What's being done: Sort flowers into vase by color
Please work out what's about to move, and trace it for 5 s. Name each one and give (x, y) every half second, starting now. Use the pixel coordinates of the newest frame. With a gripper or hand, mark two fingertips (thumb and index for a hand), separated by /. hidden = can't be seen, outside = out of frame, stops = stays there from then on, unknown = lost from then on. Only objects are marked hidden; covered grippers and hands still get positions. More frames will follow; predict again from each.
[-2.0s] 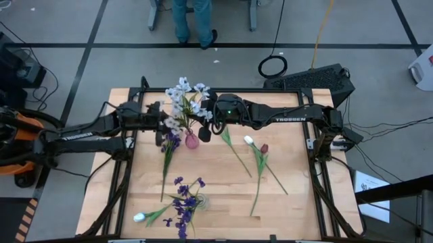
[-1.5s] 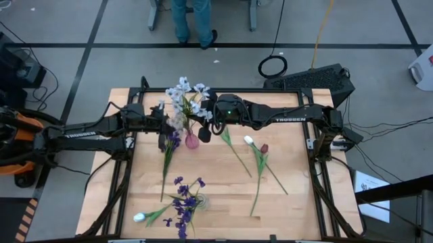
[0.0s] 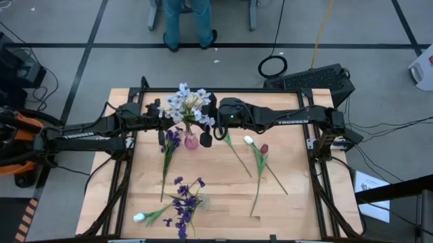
white blossom sprig: (190, 107) (188, 111) (189, 114) (193, 117) (200, 117) (214, 114) (206, 116) stops
white blossom sprig: (179, 115) (177, 118) (178, 121) (180, 124) (182, 126) (191, 129) (189, 131) stops
human hand: outside outside outside outside outside outside outside outside (118, 6)/(123, 9) (101, 15)/(107, 18) outside
robot's left gripper: (182, 118)/(182, 119) (182, 118)/(182, 119) (181, 120)/(182, 121) (181, 120)/(182, 121) (181, 121)/(181, 126) (180, 119)/(181, 127) (180, 118)/(181, 126) (179, 117)/(181, 125) (173, 115)/(176, 122) (169, 129)/(171, 135) (188, 133)/(191, 140)
robot's right gripper: (187, 119)/(187, 119) (186, 122)/(186, 122) (187, 128)/(187, 127) (191, 132)/(192, 127) (200, 131)/(201, 123) (214, 126)/(216, 117) (206, 136)/(208, 128) (217, 133)/(218, 126) (248, 129)/(250, 123) (241, 136)/(242, 131) (227, 132)/(228, 127)

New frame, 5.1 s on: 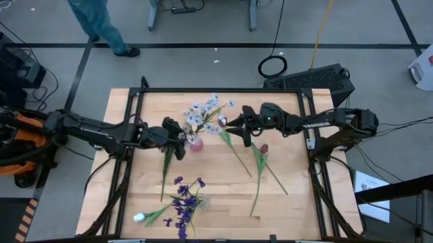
white blossom sprig: (206, 114) (202, 114) (199, 113) (196, 112) (200, 113) (205, 114) (211, 114) stops
white blossom sprig: (189, 132) (189, 130) (190, 128) (191, 126) (193, 127) (197, 127) (202, 127) stops
robot's left gripper: (190, 131)/(194, 138) (193, 129)/(196, 134) (195, 131)/(195, 131) (193, 127)/(193, 127) (196, 130)/(196, 130) (195, 128)/(197, 133) (186, 131)/(189, 138) (170, 137)/(175, 140) (163, 152)/(169, 155) (162, 157)/(168, 160) (169, 160)/(169, 160)
robot's right gripper: (225, 130)/(225, 125) (225, 134)/(225, 130) (225, 133)/(225, 128) (221, 135)/(221, 130) (221, 135)/(221, 130) (221, 136)/(221, 131) (237, 131)/(239, 127) (256, 136)/(259, 133) (257, 140)/(260, 136) (257, 143)/(261, 139) (255, 144)/(260, 141)

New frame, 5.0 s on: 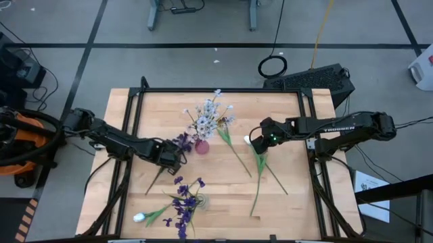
purple iris bunch: (173, 157) (169, 144) (161, 134) (177, 145) (190, 154) (195, 169) (198, 186) (202, 192) (205, 192) (208, 188) (212, 183)
purple iris bunch: (185, 206) (185, 206) (185, 206) (185, 206) (185, 206) (186, 207) (188, 210) (190, 211) stops
robot's left gripper: (169, 160)/(169, 160) (165, 155)/(165, 155) (166, 148)/(166, 148) (186, 154)/(186, 154) (196, 165)/(196, 165) (201, 175)/(201, 175) (201, 190)/(201, 190) (202, 192)/(202, 192) (205, 195)/(204, 195) (206, 188)/(206, 190) (205, 184)/(203, 193)
robot's right gripper: (255, 144)/(260, 141) (258, 153)/(262, 151) (259, 160)/(263, 156) (256, 160)/(259, 156) stops

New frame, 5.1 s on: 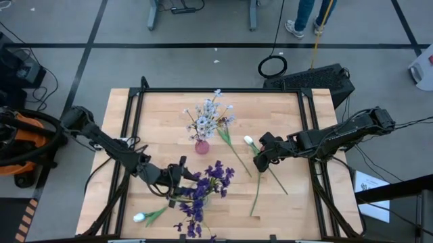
dark red tulip: (260, 173) (260, 173) (260, 173) (260, 173) (259, 173) (256, 173) (255, 169) (263, 168) (269, 170) (258, 178) (247, 186)
white tulip: (262, 160) (262, 160) (262, 160) (262, 160) (262, 160) (260, 161) (257, 156) (251, 156) stops
robot's left gripper: (202, 182)/(201, 191) (184, 166)/(183, 174) (162, 150)/(166, 155) (159, 147)/(164, 152) (159, 147)/(163, 152) (160, 147)/(164, 152) (165, 150)/(169, 155) (167, 152)/(172, 155) (173, 156)/(177, 159) (174, 159)/(178, 163) (172, 164)/(176, 169)
robot's right gripper: (254, 159)/(258, 155) (249, 153)/(253, 151) (251, 153)/(251, 153) (262, 159)/(262, 159) (262, 167)/(267, 166) (257, 168)/(263, 167) (253, 160)/(257, 160) (254, 164)/(254, 163) (271, 163)/(271, 162) (261, 176)/(261, 176) (243, 192)/(243, 192)

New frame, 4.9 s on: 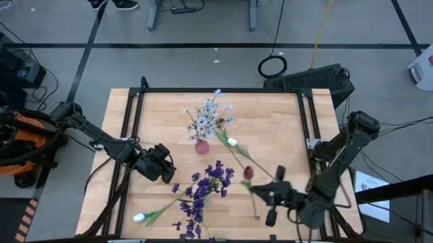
purple iris bunch: (194, 212) (194, 212) (194, 212) (194, 212) (195, 213) (201, 213) stops
dark red tulip: (250, 185) (238, 188) (226, 192) (214, 195) (208, 192) stops
robot's left gripper: (173, 164)/(177, 168) (172, 165)/(175, 171) (172, 166)/(175, 171) (172, 166)/(175, 171) (172, 166)/(175, 171) (172, 165)/(175, 171) (172, 165)/(175, 171) (172, 165)/(176, 170) (172, 165)/(176, 170) (169, 174)/(170, 180) (167, 188)/(161, 194)
robot's right gripper: (251, 186)/(251, 186) (229, 200)/(229, 200) (219, 198)/(219, 198) (210, 196)/(210, 196) (207, 194)/(207, 194) (206, 195)/(206, 194) (208, 196)/(208, 192) (222, 189)/(222, 181) (235, 179)/(236, 175) (250, 171)/(252, 169) (250, 171)/(252, 169)

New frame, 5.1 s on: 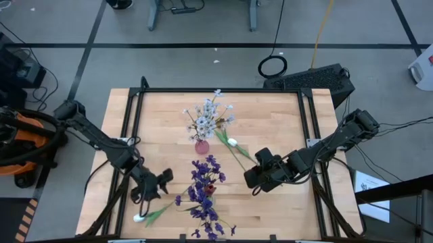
white tulip: (158, 211) (158, 211) (158, 211) (160, 211) (165, 211) (169, 201) (169, 182) (169, 161) (167, 139) (159, 127) (147, 119)
robot's left gripper: (168, 193)/(161, 197) (175, 192)/(170, 190) (180, 199)/(176, 196) (178, 202)/(175, 200) (177, 198)/(177, 198) (173, 184)/(173, 184) (159, 169)/(159, 169) (164, 155)/(164, 155) (167, 141)/(167, 141) (160, 124)/(160, 124) (168, 125)/(168, 125)
robot's right gripper: (250, 171)/(252, 170) (246, 169)/(249, 169) (243, 171)/(245, 170) (240, 169)/(242, 169) (239, 170)/(241, 169) (239, 169)/(241, 168) (242, 173)/(244, 172) (243, 176)/(245, 174) (250, 179)/(251, 177) (246, 178)/(246, 178) (243, 177)/(243, 177)

